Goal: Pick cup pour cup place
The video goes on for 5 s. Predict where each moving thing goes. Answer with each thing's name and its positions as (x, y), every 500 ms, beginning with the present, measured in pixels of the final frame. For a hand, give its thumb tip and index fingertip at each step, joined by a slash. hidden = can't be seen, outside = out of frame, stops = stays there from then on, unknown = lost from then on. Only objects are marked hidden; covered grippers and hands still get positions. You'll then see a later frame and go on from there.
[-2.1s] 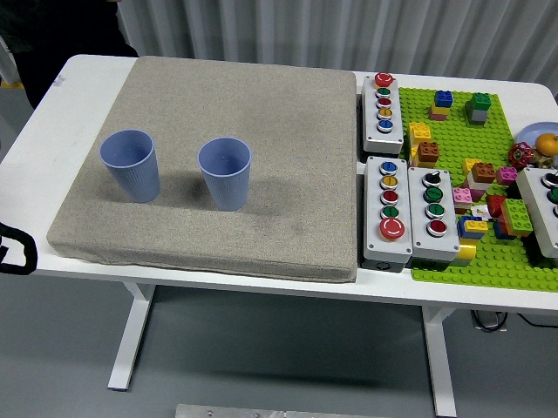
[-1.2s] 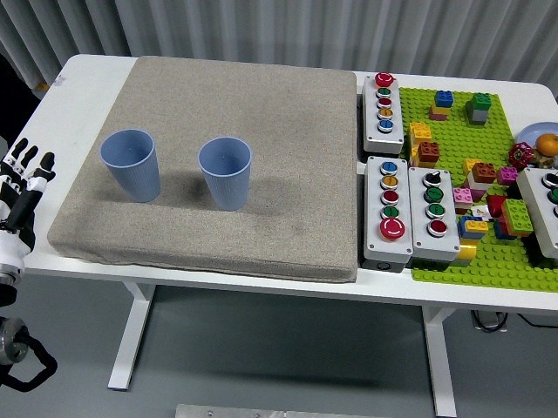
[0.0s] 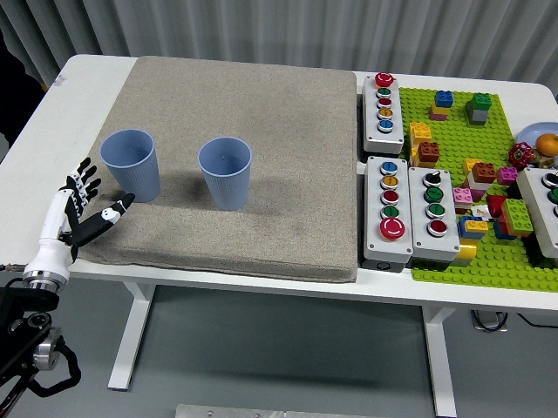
blue plastic cup: (132, 165) (132, 165) (132, 165) (132, 165) (132, 165) (132, 166) (134, 167) (134, 152) (148, 127) (166, 115) (178, 114)
white five-fingered robot hand: (132, 197)/(88, 160) (138, 185)/(93, 151) (147, 177)/(103, 143) (154, 172)/(111, 141) (159, 167)/(120, 143) (159, 166)/(129, 147) (160, 165)/(130, 146) (163, 155)/(130, 130) (178, 144)/(147, 100) (189, 144)/(168, 86) (196, 146)/(183, 84)

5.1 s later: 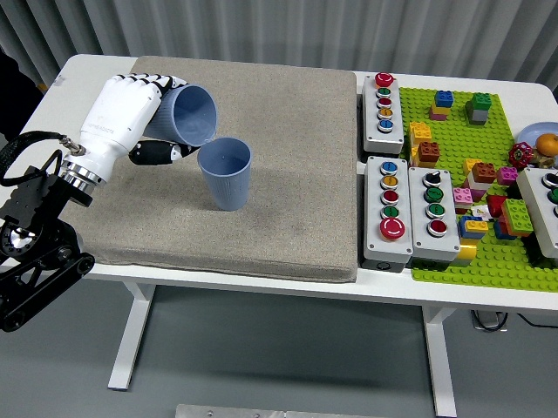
blue plastic cup: (180, 114) (182, 114) (182, 112) (182, 110) (183, 106) (183, 106) (184, 107) (184, 108) (187, 108) (187, 108) (155, 62)
white five-fingered robot hand: (197, 146)/(186, 84) (196, 145)/(192, 83) (194, 142)/(194, 83) (191, 140)/(194, 80) (190, 136)/(196, 76) (189, 135)/(197, 77) (188, 135)/(198, 77) (188, 136)/(198, 78) (189, 138)/(202, 80) (190, 137)/(202, 78) (181, 93)/(158, 26)

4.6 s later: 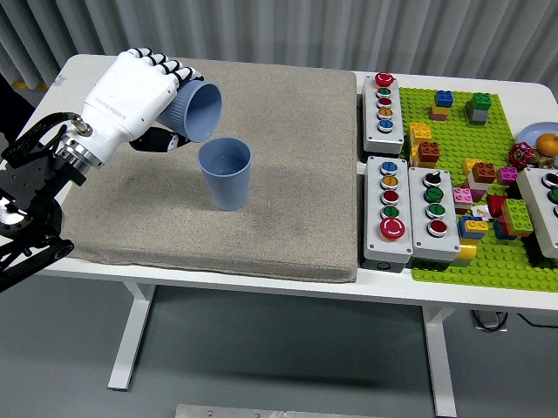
blue plastic cup: (187, 108) (146, 50) (136, 102) (128, 146) (127, 158) (123, 166) stops
white five-fingered robot hand: (190, 138)/(202, 78) (179, 82)/(146, 13) (167, 115)/(134, 73) (158, 144)/(124, 123) (157, 157)/(123, 138) (153, 164)/(119, 146) (153, 167)/(112, 144) (154, 167)/(101, 134) (154, 171)/(99, 134) (138, 167)/(78, 127) (79, 95)/(4, 71)

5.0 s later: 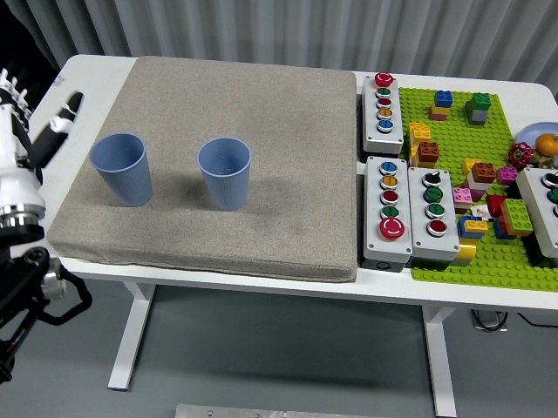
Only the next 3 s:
white five-fingered robot hand: (79, 95)/(4, 71) (16, 37)/(0, 22) (14, 38)/(0, 24) (15, 39)/(0, 24) (16, 39)/(0, 24) (11, 34)/(0, 20) outside

